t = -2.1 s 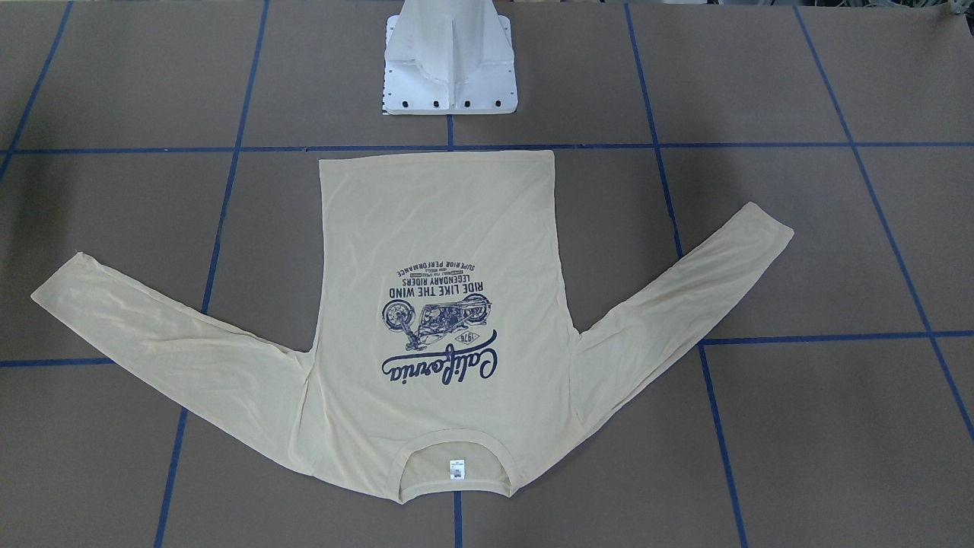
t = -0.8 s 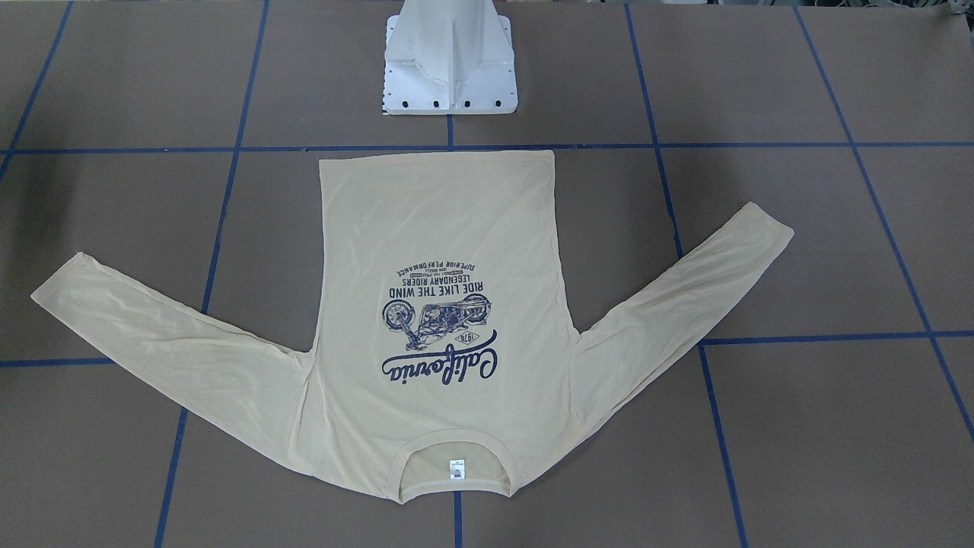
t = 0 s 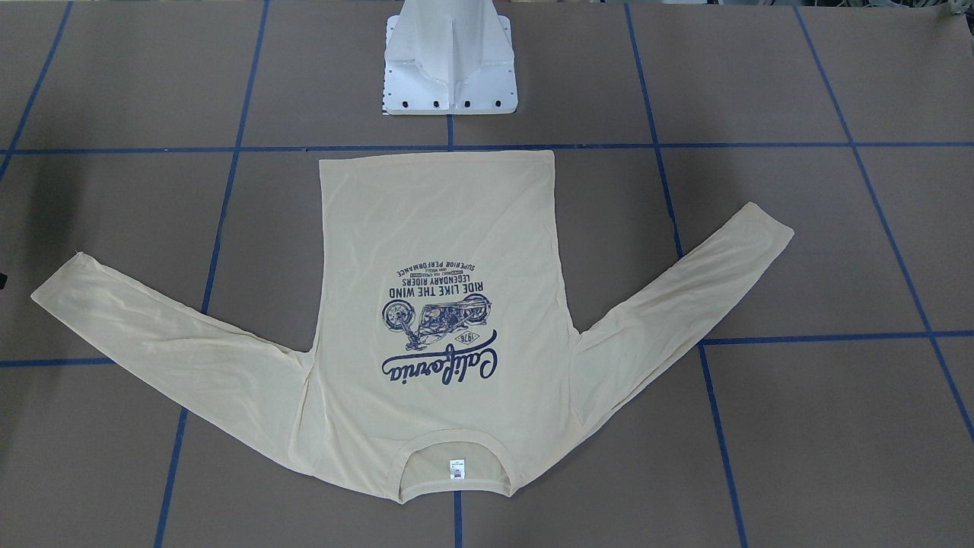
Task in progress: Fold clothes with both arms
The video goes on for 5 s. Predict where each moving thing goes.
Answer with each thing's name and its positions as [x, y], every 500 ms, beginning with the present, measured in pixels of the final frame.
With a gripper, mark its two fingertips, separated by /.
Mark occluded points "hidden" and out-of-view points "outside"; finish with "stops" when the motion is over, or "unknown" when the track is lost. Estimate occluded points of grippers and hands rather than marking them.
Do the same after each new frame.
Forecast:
robot's right gripper: outside [36, 296]/outside [49, 297]/[1, 295] [54, 297]/[9, 295] [53, 296]/[13, 294] [48, 297]/[25, 296] [49, 298]/[23, 295] [40, 298]/[34, 297] [46, 296]/[46, 296] [69, 301]/[69, 301] [113, 334]/[113, 334]

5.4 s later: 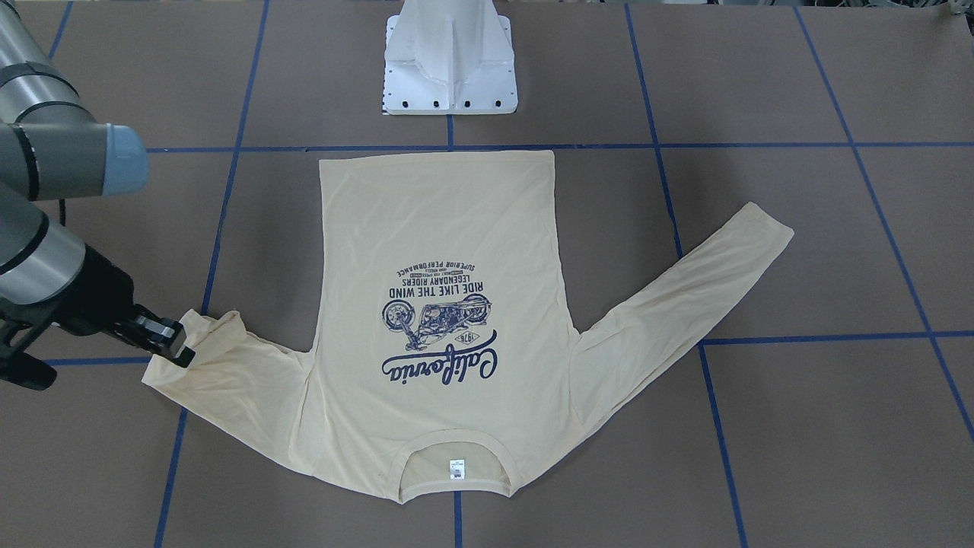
cream long-sleeve shirt: [450, 336] [456, 338] [461, 339] [466, 338] stops
robot's left gripper: outside outside outside outside outside outside outside outside/[923, 232] [867, 249]/[818, 241] [831, 246]/[790, 238] [809, 243]/[789, 239]
robot's right gripper: [189, 360]/[189, 360] [266, 370]/[266, 370] [409, 353]/[409, 353] [527, 325]/[527, 325] [560, 300]/[560, 300] [577, 304]/[577, 304] [594, 309]/[580, 311] [611, 300]/[550, 307] [425, 300]/[366, 300] [309, 290]/[256, 288] [302, 288]/[248, 286]

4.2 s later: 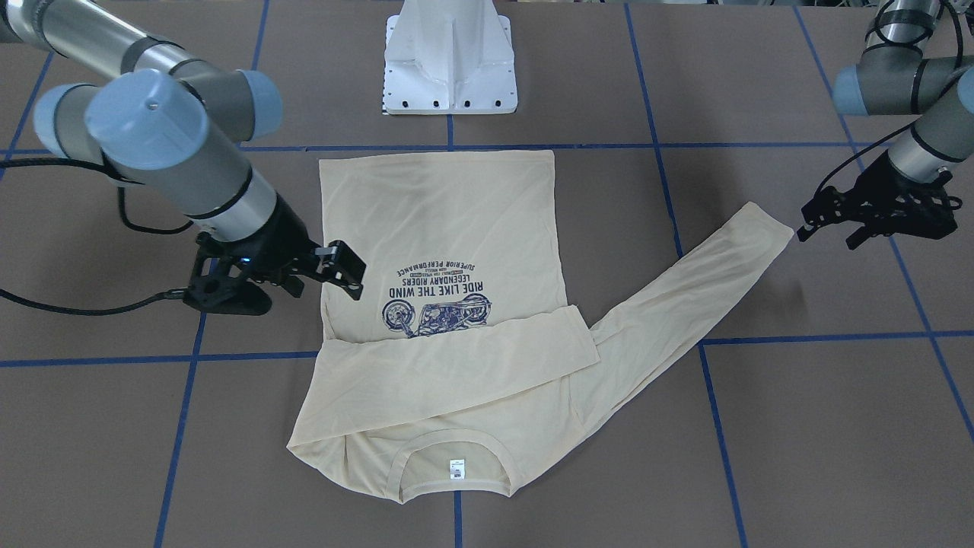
robot's left gripper: [849, 247]/[802, 239] [822, 244]/[788, 238] [806, 242]/[786, 238] [800, 240]/[780, 236] [797, 239]/[778, 235] [796, 236]/[781, 233] [782, 229]/[782, 229] [747, 213]/[747, 213] [656, 245]/[656, 245] [542, 260]/[542, 260] [426, 266]/[426, 266]
robot's right gripper: [366, 295]/[311, 294] [303, 289]/[249, 287] [302, 287]/[249, 286] [303, 289]/[250, 287] [306, 288]/[253, 287] [308, 288]/[254, 286] [307, 287]/[253, 285] [276, 291]/[223, 288] [202, 302]/[150, 295] [156, 311]/[104, 303] [154, 313]/[101, 305]

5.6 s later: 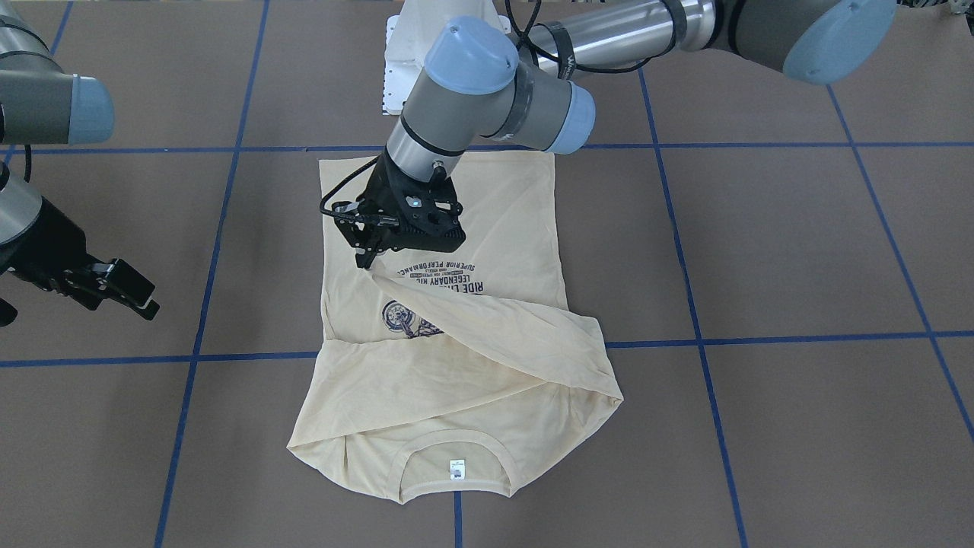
robot's left gripper: [362, 264]/[362, 264] [347, 267]/[347, 267] [330, 268]/[329, 268] [320, 262]/[314, 261] [340, 263]/[299, 258] [446, 262]/[405, 253] [596, 266]/[555, 252] [656, 262]/[616, 248] [664, 260]/[624, 246] stops
robot's right gripper: [154, 313]/[101, 305] [155, 314]/[103, 305] [156, 315]/[103, 306] [156, 318]/[103, 309] [166, 316]/[111, 307] [233, 290]/[183, 277] [303, 220]/[260, 207] [335, 175]/[299, 163] [340, 171]/[307, 159] [341, 170]/[311, 158] [336, 169]/[319, 162]

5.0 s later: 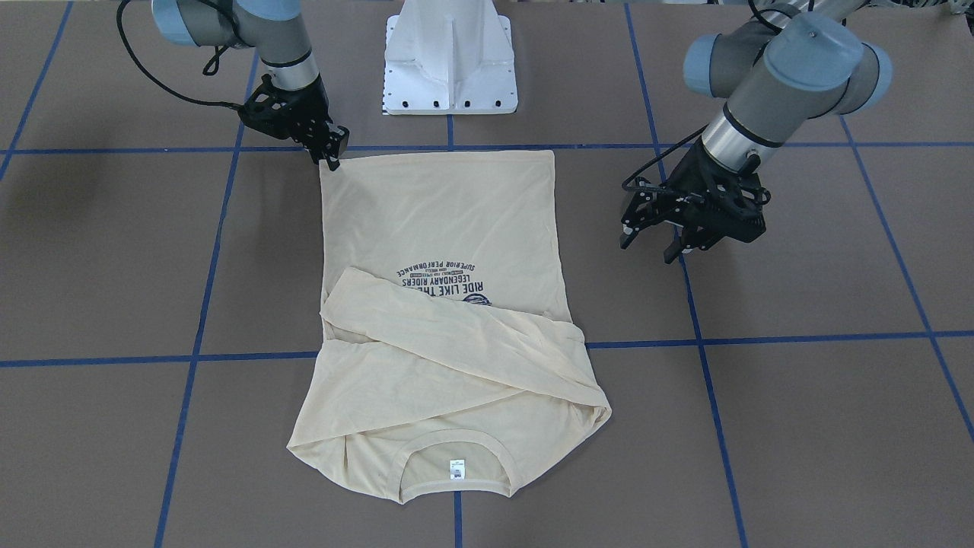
robot's left gripper: [664, 260]/[623, 246] [662, 258]/[618, 245] [610, 210]/[572, 210] [572, 151]/[544, 157] [557, 146]/[539, 152] [558, 152]/[541, 157] stops

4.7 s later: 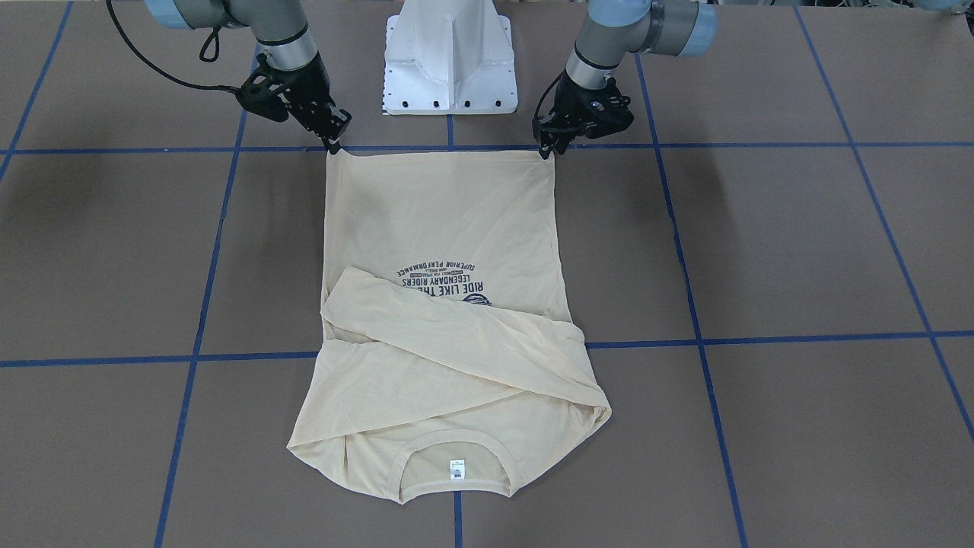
cream long-sleeve shirt: [446, 330] [446, 330] [447, 326] [449, 308] [447, 271] [446, 256] [447, 291] [449, 307] [451, 319] [453, 328] [455, 330]
robot's left gripper: [557, 154]/[542, 159] [556, 155]/[544, 159] [548, 153]/[548, 153] [550, 114]/[550, 114] [555, 83]/[555, 83] [558, 75]/[558, 75] [570, 137]/[570, 137] [587, 196]/[587, 196] [605, 269]/[605, 269] [608, 324]/[608, 324] [610, 363]/[610, 363]
robot's right gripper: [335, 152]/[335, 152] [335, 152]/[335, 152] [336, 151]/[335, 151] [342, 128]/[341, 128] [332, 83]/[331, 83] [317, 90]/[316, 90] [320, 159]/[319, 158] [290, 233]/[290, 233] [289, 305]/[288, 304] [292, 356]/[291, 355] [299, 380]/[298, 379]

